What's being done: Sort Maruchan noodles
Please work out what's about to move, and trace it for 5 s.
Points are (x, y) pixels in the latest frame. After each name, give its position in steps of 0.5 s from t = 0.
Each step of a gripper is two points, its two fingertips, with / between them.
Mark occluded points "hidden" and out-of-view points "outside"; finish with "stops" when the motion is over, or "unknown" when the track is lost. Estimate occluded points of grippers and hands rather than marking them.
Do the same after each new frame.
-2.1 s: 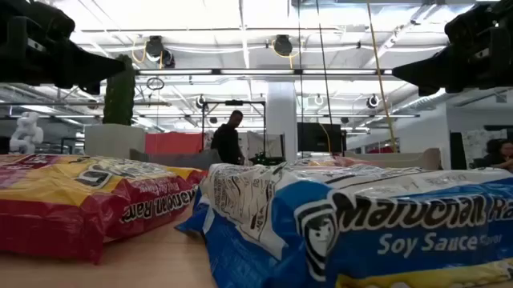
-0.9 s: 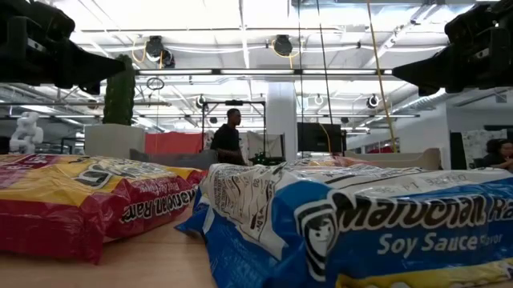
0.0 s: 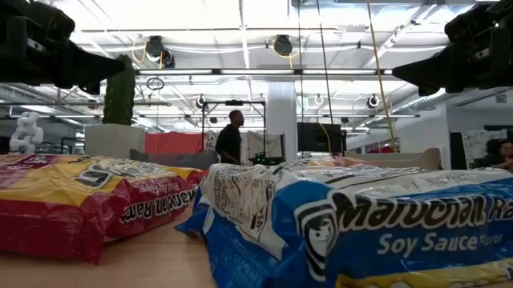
robot's left gripper: (125, 67)/(125, 67) (125, 67)/(125, 67) (125, 67)/(125, 67) (125, 67)/(125, 67) (125, 67)/(125, 67) (125, 67)/(125, 67) (125, 67)/(125, 67) (125, 67)/(125, 67) (126, 67)/(125, 67) (131, 44)/(131, 44) outside

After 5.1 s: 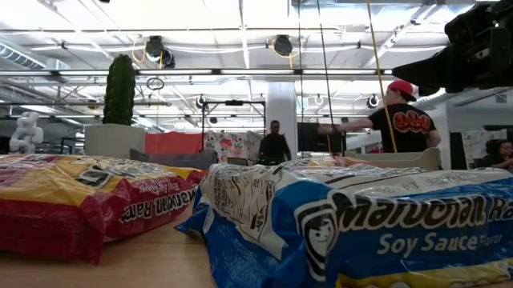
robot's right gripper: (394, 76)/(394, 76) (394, 76)/(394, 76) (394, 76)/(394, 76) (394, 67)/(394, 67) (384, 57)/(384, 57) (350, 13)/(350, 13) outside outside (328, 7)/(328, 7) (354, 28)/(354, 28) (394, 75)/(394, 75)

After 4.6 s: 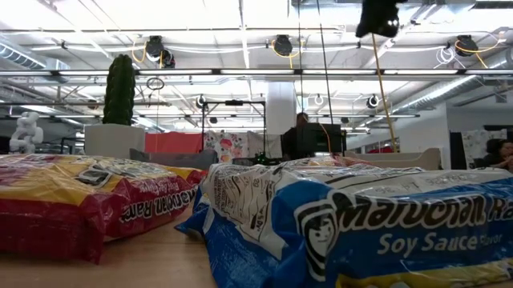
blue Maruchan noodle packet: hidden hidden hidden hidden hidden hidden hidden (86, 148) (141, 110) (181, 76) (215, 43)
robot's left gripper: outside (182, 20)/(182, 20) (60, 93)/(60, 93) outside outside outside (6, 192)/(6, 192) (53, 142)/(53, 142) (128, 102)/(128, 102) (175, 67)/(175, 67) (203, 40)/(203, 40)
robot's right gripper: (359, 36)/(359, 36) (400, 81)/(400, 81) (400, 84)/(400, 84) (406, 77)/(406, 77) (391, 72)/(391, 72) (377, 68)/(377, 68) (372, 77)/(372, 77) (353, 67)/(353, 67) (306, 31)/(306, 31) (290, 21)/(293, 27) (275, 16)/(281, 36)

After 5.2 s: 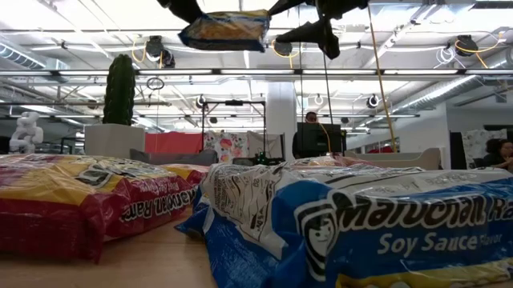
blue Maruchan noodle packet: (225, 31) (241, 16) (258, 14) (262, 13) (263, 11) (278, 17) (305, 20) (325, 21) (329, 24) (322, 31) (342, 62)
robot's left gripper: (212, 32)/(212, 32) (228, 15)/(228, 15) (241, 17)/(241, 17) (243, 12)/(244, 12) (235, 15)/(241, 8) (213, 12)/(220, 1) (204, 22)/(213, 9) (209, 35)/(220, 23) (220, 43)/(231, 32) (218, 59)/(225, 50) (212, 66)/(217, 57)
robot's right gripper: (271, 17)/(279, 41) (265, 9)/(272, 36) outside/(268, 22) (268, 4)/(268, 17) (268, 5)/(269, 18) (282, 6)/(284, 19) (307, 11)/(309, 22) (326, 12)/(327, 23) (329, 13)/(331, 24) (317, 17)/(320, 26) (335, 56)/(340, 63)

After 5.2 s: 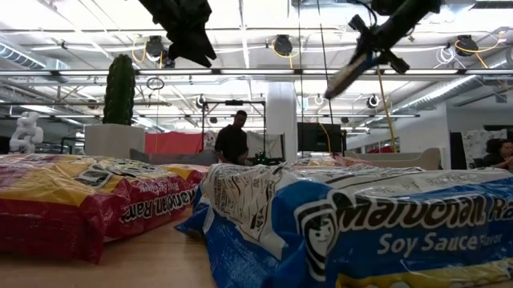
blue Maruchan noodle packet: (351, 75) (368, 106) (382, 136) (389, 149) (380, 157) hidden hidden hidden hidden hidden hidden
robot's left gripper: (210, 67)/(215, 59) (207, 70)/(212, 64) (212, 65)/(220, 58) (216, 61)/(224, 54) (218, 60)/(225, 52) (217, 60)/(223, 50) (195, 65)/(199, 52) (184, 66)/(187, 54) (156, 97)/(166, 85) (112, 118)/(128, 107) (83, 144)/(102, 126)
robot's right gripper: (348, 69)/(354, 75) (365, 104)/(373, 109) (374, 131)/(381, 136) (383, 146)/(395, 152) (378, 139)/(396, 149) (376, 111)/(393, 124) (369, 60)/(380, 79) (355, 55)/(366, 75) (341, 51)/(350, 72) (332, 39)/(338, 63) (334, 29)/(339, 55)

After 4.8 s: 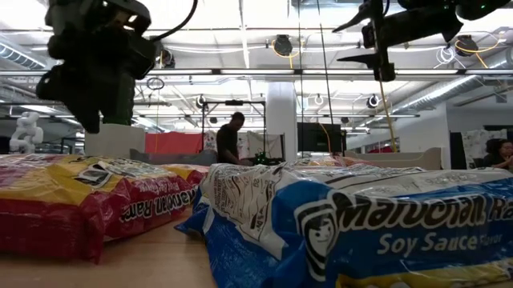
orange Maruchan noodle packet: (159, 177) (159, 177) (159, 177) (159, 177) (159, 177) (160, 175) (181, 150) (208, 115) (228, 96) (232, 91) (230, 90)
robot's left gripper: (92, 134)/(108, 119) (100, 144)/(98, 133) (102, 175)/(91, 171) (102, 192)/(85, 191) (100, 195)/(86, 198) (111, 189)/(110, 189) (151, 132)/(151, 132) (183, 84)/(183, 84) (198, 70)/(198, 70) (203, 68)/(203, 68) (204, 71)/(204, 70)
robot's right gripper: (333, 32)/(338, 57) (334, 28)/(339, 54) (330, 17)/(333, 42) (329, 22)/(334, 46) (327, 25)/(332, 48) (321, 33)/(328, 56) (322, 40)/(331, 64) (325, 33)/(332, 60) (334, 24)/(337, 53) (334, 27)/(336, 56) (325, 38)/(328, 67)

